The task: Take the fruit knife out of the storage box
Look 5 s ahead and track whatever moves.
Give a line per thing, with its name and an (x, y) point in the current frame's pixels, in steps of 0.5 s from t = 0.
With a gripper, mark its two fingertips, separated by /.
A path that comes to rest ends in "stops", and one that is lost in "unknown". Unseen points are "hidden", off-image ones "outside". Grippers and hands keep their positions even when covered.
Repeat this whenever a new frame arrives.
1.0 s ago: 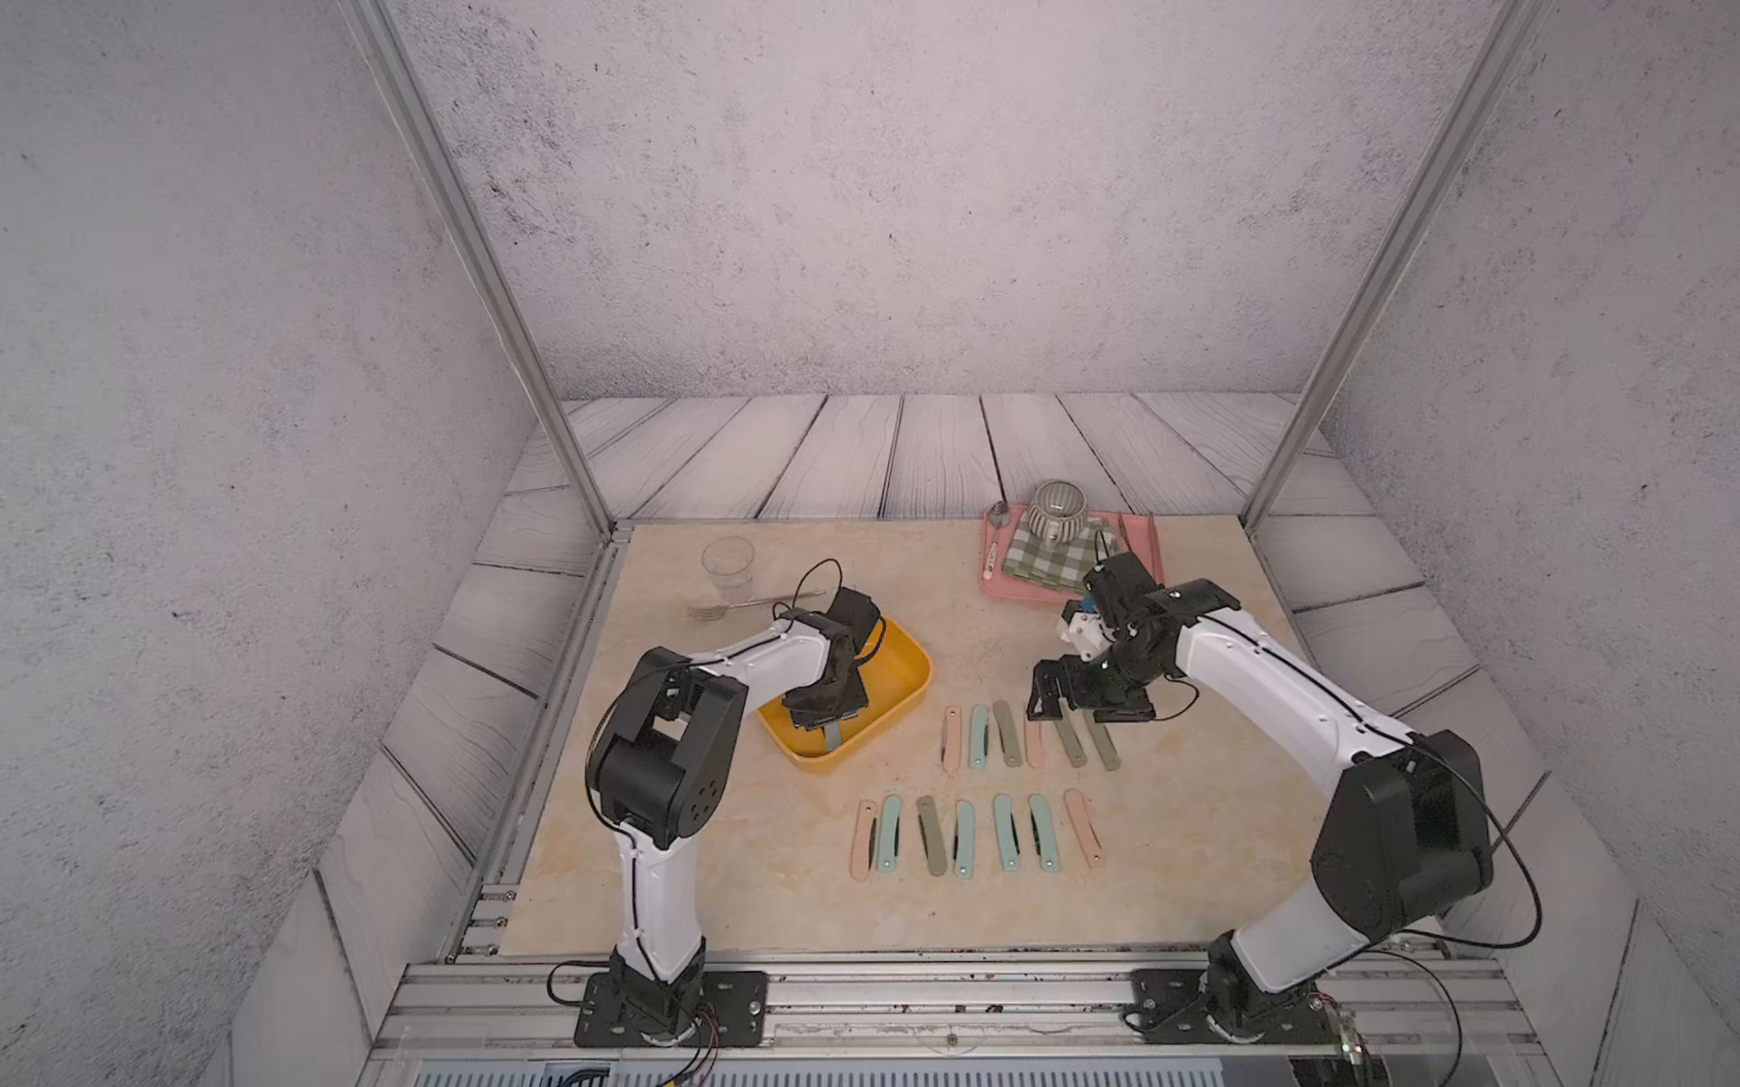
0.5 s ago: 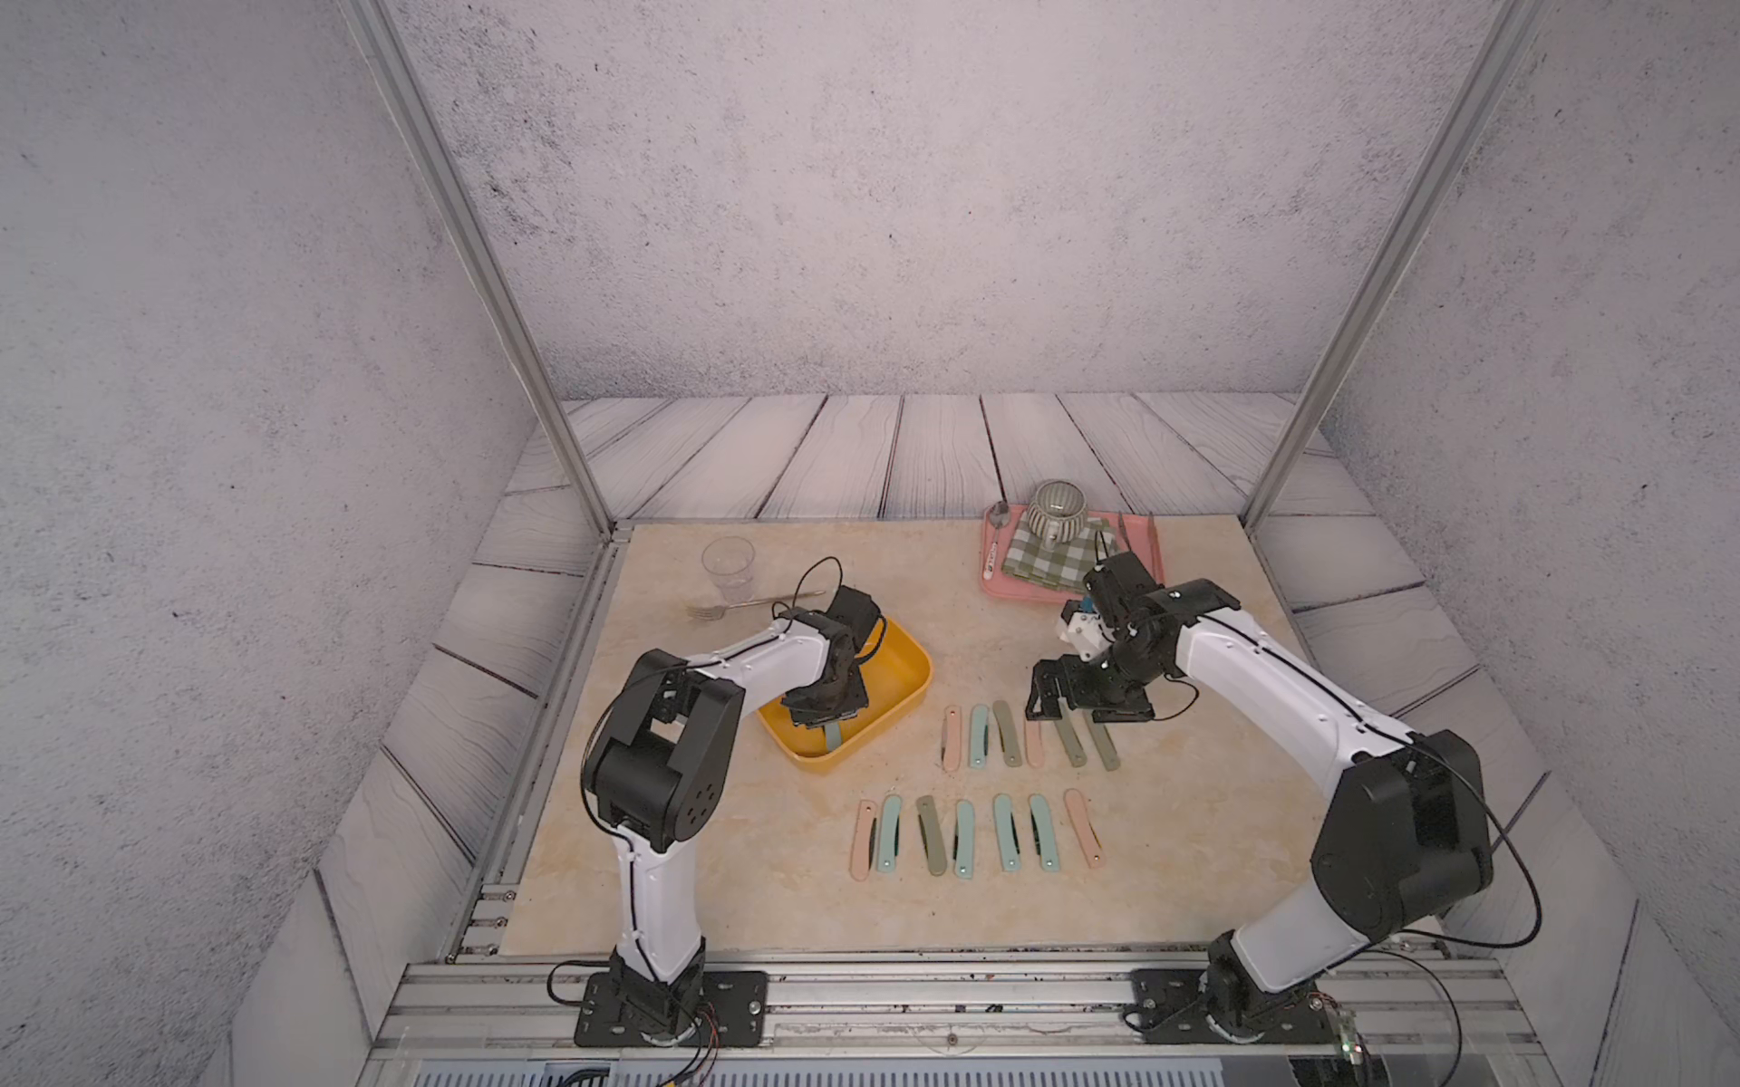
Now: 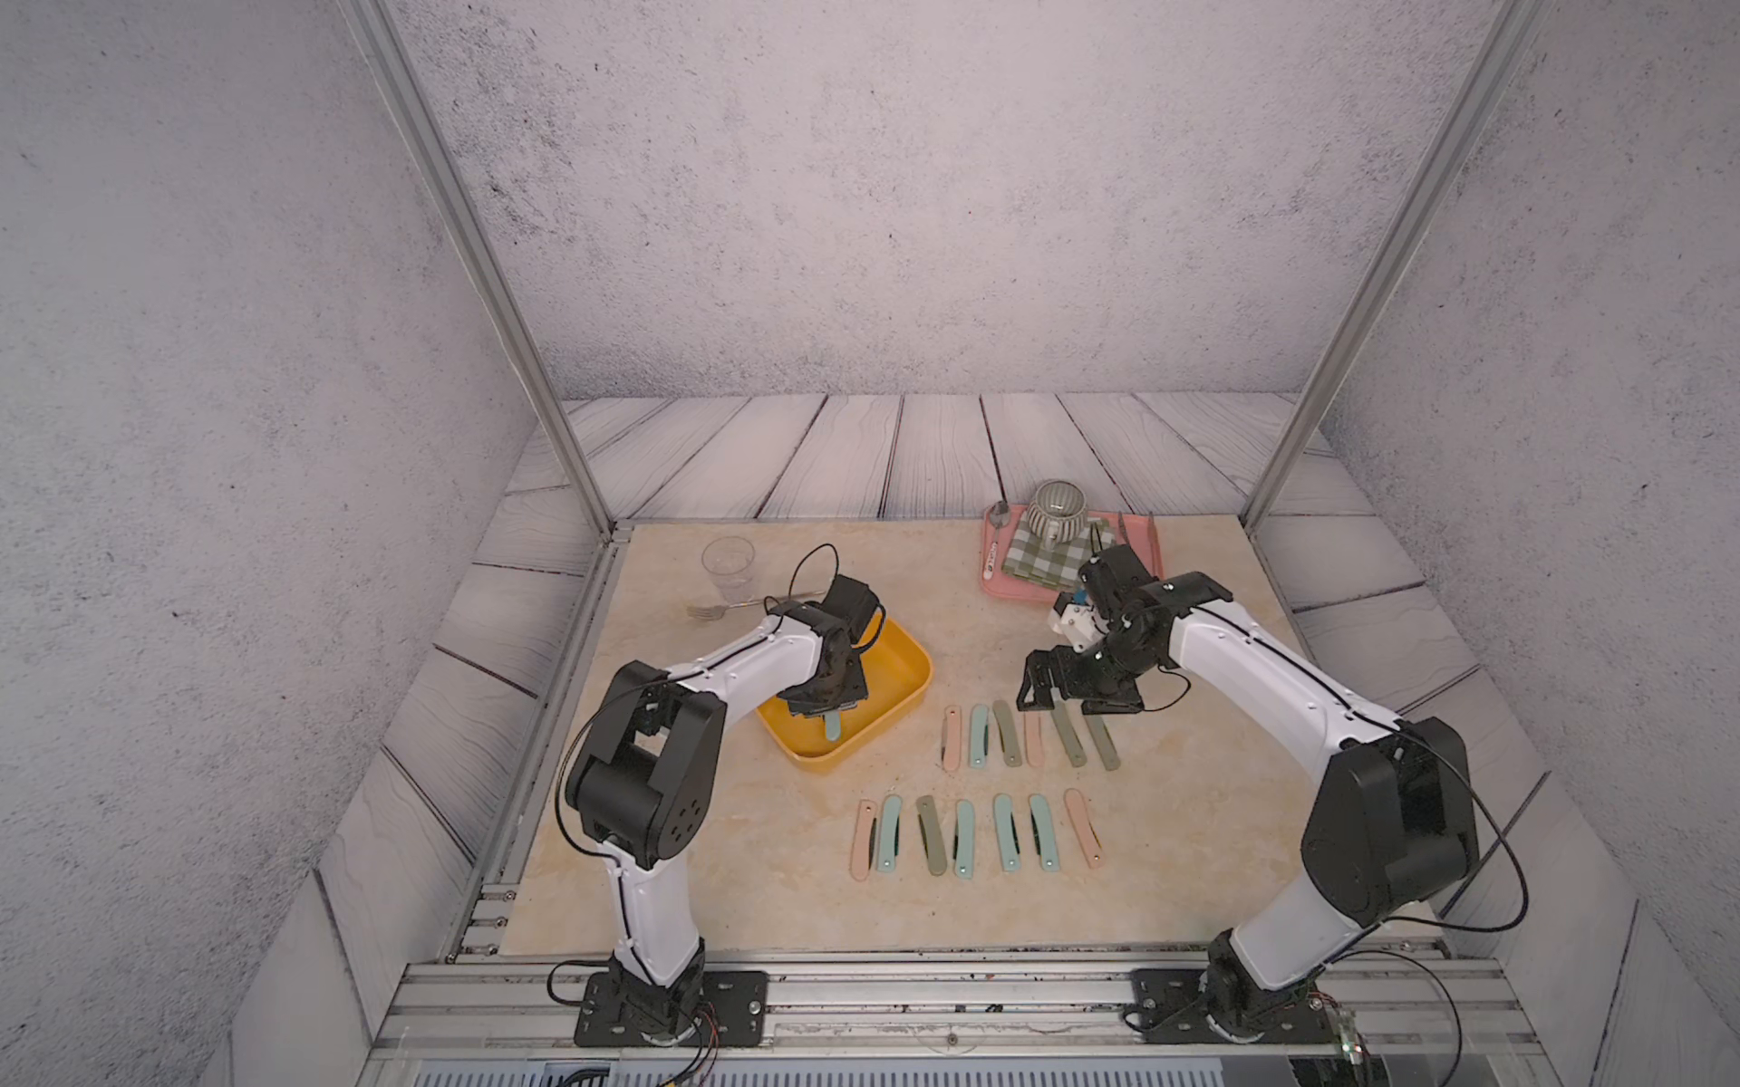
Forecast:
light blue folding knife: (832, 712) (837, 693) (856, 698) (876, 696) (896, 694) (972, 731) (1086, 794) (1111, 818) stops
robot's left gripper: (822, 706)/(839, 702) (829, 681)/(846, 678) (853, 687)/(871, 685) (884, 686)/(900, 684) (898, 686)/(914, 685) (903, 684)/(919, 683) (895, 685)/(926, 683) (864, 669)/(918, 669) (836, 677)/(902, 676) stops
robot's right gripper: (1020, 706)/(1083, 711) (1001, 676)/(1043, 684) (966, 648)/(990, 658) (921, 639)/(941, 647) (901, 647)/(921, 654) (899, 660)/(907, 663) (904, 663)/(910, 665) (952, 663)/(958, 664) (1041, 710)/(1049, 710) (1095, 769)/(1104, 768) (1102, 802)/(1111, 802)

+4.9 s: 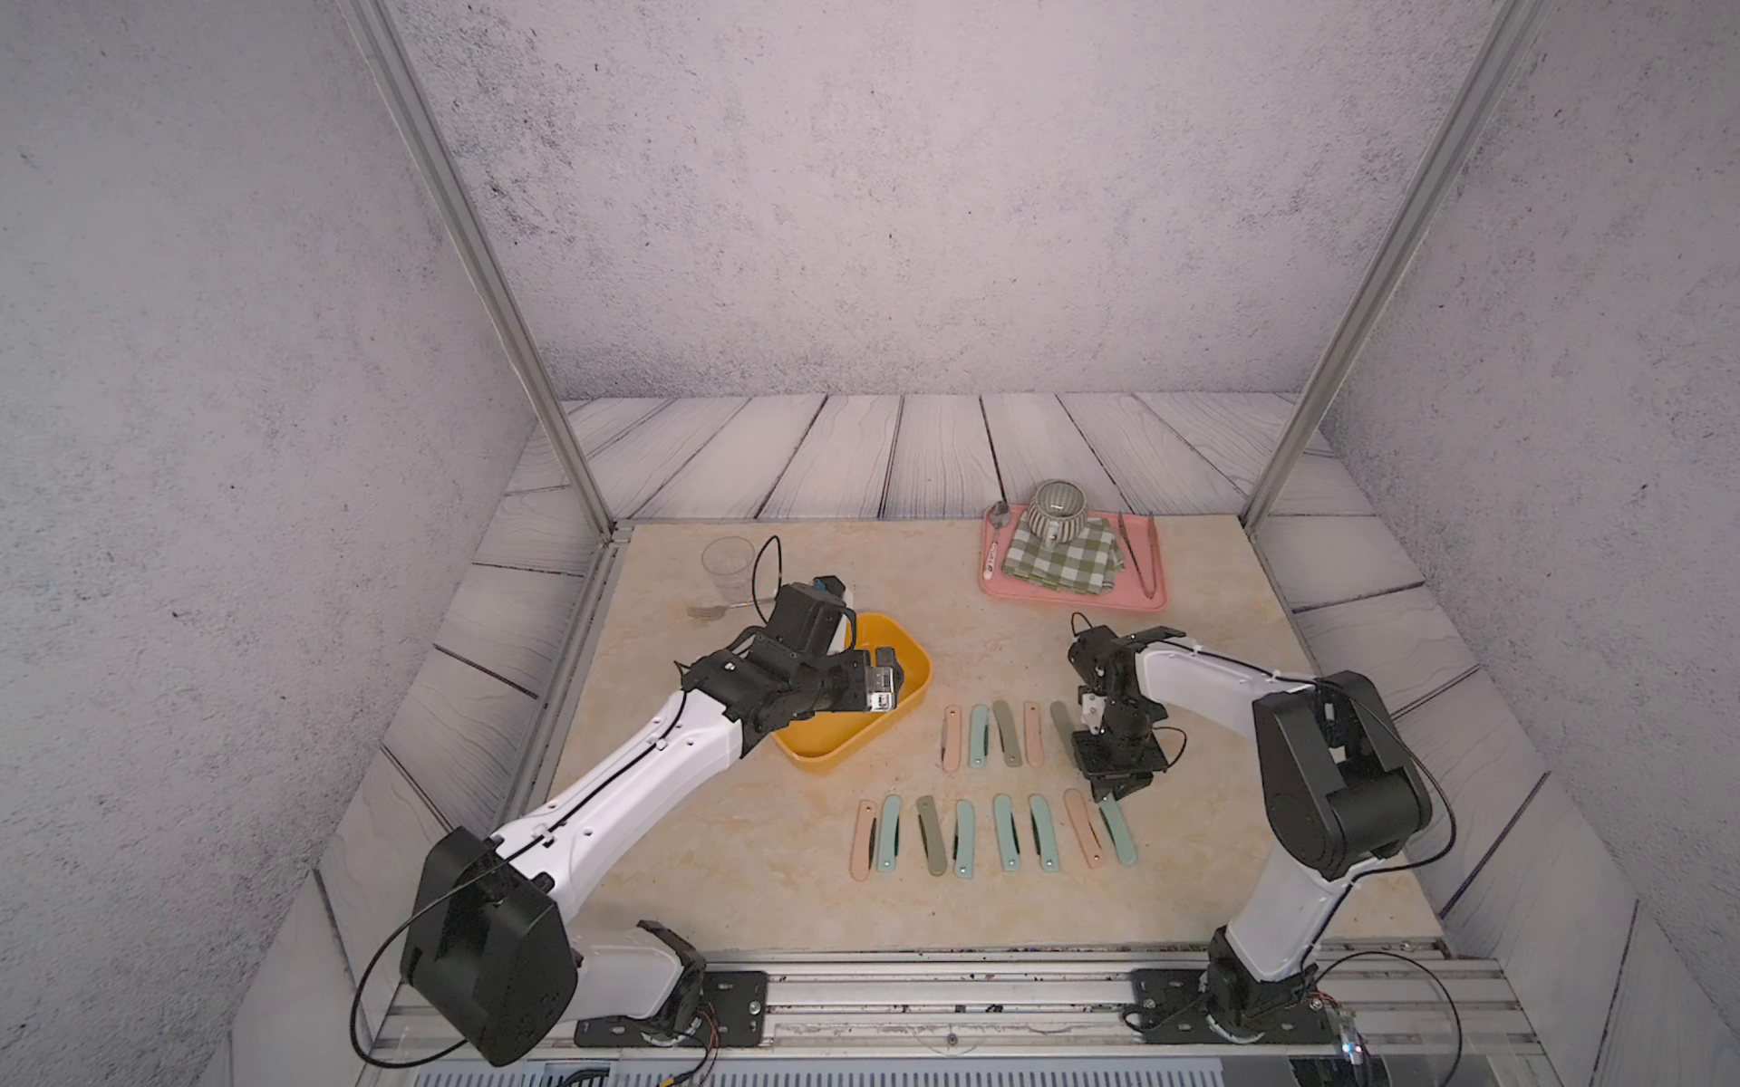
robot's left gripper: (833, 679)/(900, 676) (834, 679)/(901, 676) (835, 677)/(902, 675) (813, 654)/(882, 652) (729, 622)/(800, 614) (637, 659)/(707, 645) (648, 683)/(715, 672) (651, 670)/(718, 660) stops
robot's right gripper: (1102, 802)/(1111, 801) (1099, 800)/(1113, 799) (1098, 799)/(1123, 796) (1089, 720)/(1164, 715) (1106, 646)/(1183, 643) (1123, 622)/(1197, 631) (1177, 657)/(1251, 672) (1167, 662)/(1236, 678) (1141, 666)/(1209, 674) stops

